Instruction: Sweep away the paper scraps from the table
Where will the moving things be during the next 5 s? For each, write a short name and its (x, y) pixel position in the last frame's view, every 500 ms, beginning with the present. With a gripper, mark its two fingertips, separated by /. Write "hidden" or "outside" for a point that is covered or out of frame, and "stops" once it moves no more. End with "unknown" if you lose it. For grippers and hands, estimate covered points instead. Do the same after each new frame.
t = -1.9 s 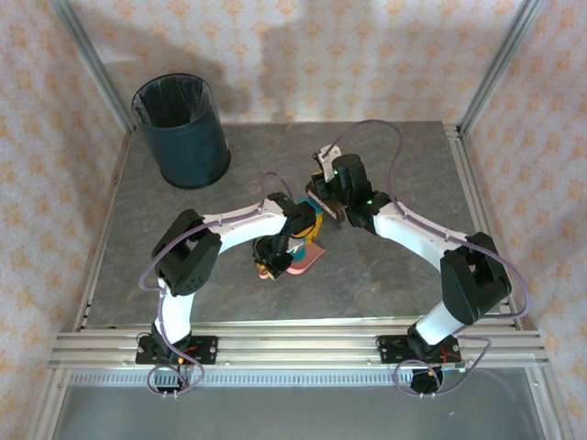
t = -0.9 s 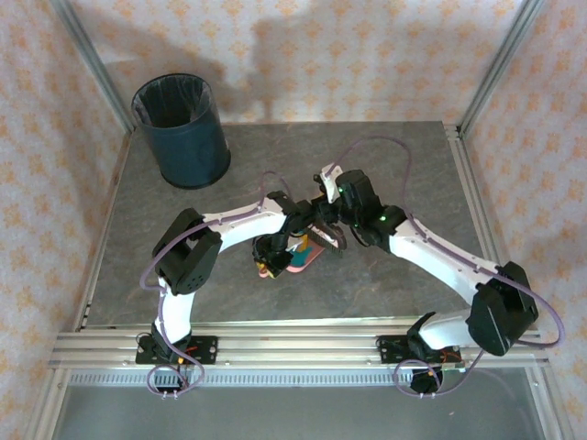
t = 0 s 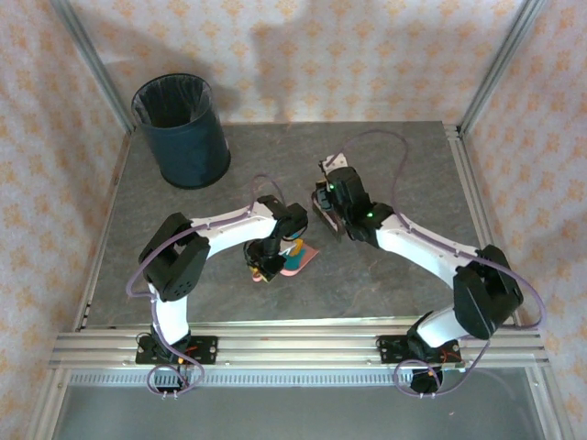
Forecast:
pink dustpan: (286, 257) (286, 257) (286, 257) (286, 257) (286, 257) (286, 256) (288, 254) (288, 235) (283, 196) (279, 158) (255, 126)
brown hand brush: (328, 211) (313, 212) (312, 221) (320, 224) (322, 221) (318, 225) (325, 219) (340, 211) (350, 216) (359, 222) (360, 223)
yellow paper scrap: (294, 246) (294, 246) (295, 246) (295, 248) (295, 249) (295, 249) (297, 246) (296, 226) (289, 185) (281, 145) (257, 112)
teal paper scrap: (293, 259) (293, 259) (293, 260) (293, 260) (293, 260) (293, 260) (294, 257) (294, 238) (289, 199) (285, 160) (263, 129)
robot's left gripper: (260, 274)/(264, 278) (260, 274)/(264, 278) (260, 274)/(264, 278) (260, 274)/(265, 278) (260, 274)/(265, 278) (261, 273)/(265, 277) (261, 273)/(266, 277) (267, 263)/(272, 267) (273, 237)/(279, 241) (266, 192)/(272, 195) (245, 156)/(252, 157)
robot's right gripper: (323, 182)/(331, 180) (305, 185)/(312, 182) (301, 195)/(307, 192) (314, 197)/(321, 194) (317, 193)/(324, 191) (307, 199)/(314, 196) (319, 194)/(326, 191) (355, 181)/(363, 180) (368, 191)/(376, 191) stops

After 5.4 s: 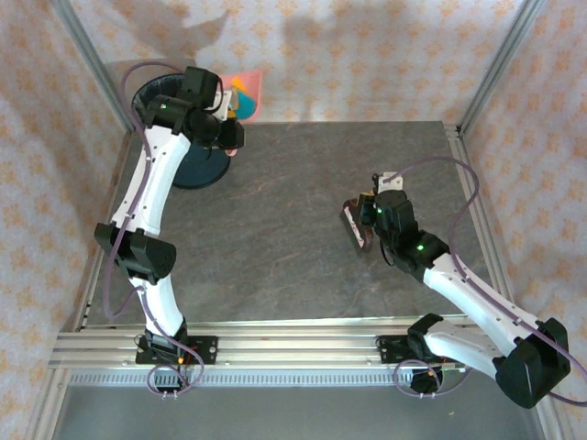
pink dustpan: (233, 103) (211, 82) (207, 76) (204, 73) (198, 69) (192, 67) (189, 69) (186, 72) (184, 72) (182, 70) (188, 74)
yellow paper scrap: (235, 88) (205, 76) (202, 79) (199, 79) (197, 79) hidden hidden hidden hidden hidden hidden
teal paper scrap: (242, 105) (217, 84) (210, 79) hidden hidden (191, 73) hidden hidden hidden hidden hidden
robot's left gripper: (232, 142)/(239, 141) (222, 121)/(227, 118) (224, 110)/(228, 105) (225, 102)/(227, 97) (223, 92)/(224, 86) (220, 85)/(220, 79) (219, 82)/(216, 75) (215, 79)/(211, 73) (211, 76)/(207, 70) (211, 80)/(208, 73) (215, 102)/(216, 96)

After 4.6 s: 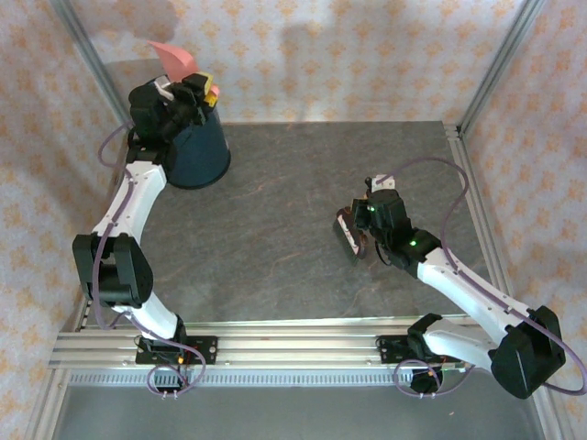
pink dustpan: (182, 70) (190, 75) (223, 114) (261, 153) (292, 185) (302, 201) (305, 208) stops
brown hand brush: (353, 230) (354, 231) (360, 228) (369, 227) (378, 228) (380, 229) (380, 229) (380, 229) (380, 229) (380, 224) (363, 207)
robot's left gripper: (213, 84)/(210, 77) (216, 108)/(218, 103) (227, 152)/(234, 150) (249, 184)/(255, 186) (273, 214)/(279, 217) (281, 221)/(287, 224) (285, 230)/(290, 233) (285, 232)/(290, 235) (281, 232)/(290, 238) (273, 221)/(284, 228) (236, 219)/(248, 223)
robot's right gripper: (359, 201)/(367, 201) (361, 202)/(368, 202) (365, 201)/(372, 202) (376, 200)/(384, 201) (385, 201)/(393, 202) (386, 202)/(394, 203) (386, 202)/(394, 203) (385, 203)/(394, 204) (385, 203)/(394, 204) (377, 195)/(385, 195) (346, 173)/(353, 171)

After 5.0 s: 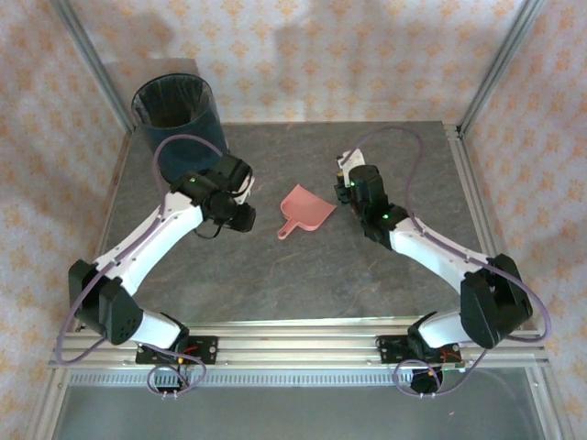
brown hand brush: (363, 207) (353, 203) (347, 202) (338, 204) (336, 207) (333, 208) (328, 210) (327, 210) (330, 211) (333, 211) (336, 208)
robot's left gripper: (235, 219)/(248, 223) (226, 227)/(239, 229) (223, 230)/(237, 232) (223, 231)/(236, 233) (223, 233)/(236, 235) stops
robot's right gripper: (345, 173)/(352, 171) (326, 171)/(332, 167) (314, 174)/(320, 169) (306, 192)/(316, 183) (306, 202)/(316, 191) (303, 211)/(313, 198) (302, 220)/(312, 205) (304, 227)/(313, 211) (306, 235)/(315, 217) (308, 236)/(318, 216) (308, 237)/(323, 211)

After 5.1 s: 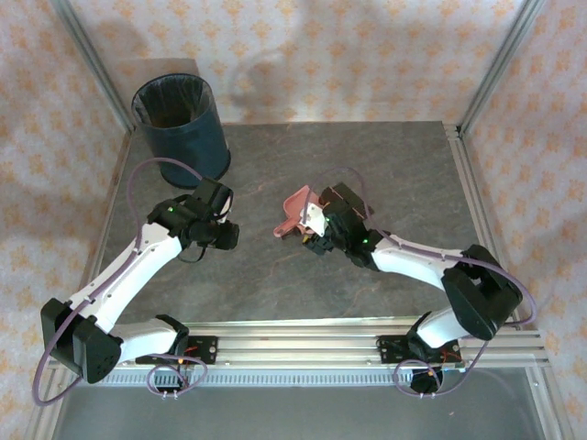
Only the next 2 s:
robot's left gripper: (218, 235)/(231, 237) (187, 211)/(202, 212) (172, 199)/(188, 198) (176, 203)/(194, 202) (172, 209)/(205, 205)
robot's right gripper: (309, 235)/(324, 210) (336, 207)/(363, 194) (392, 195)/(422, 198) (401, 201)/(431, 207) (398, 204)/(427, 210)

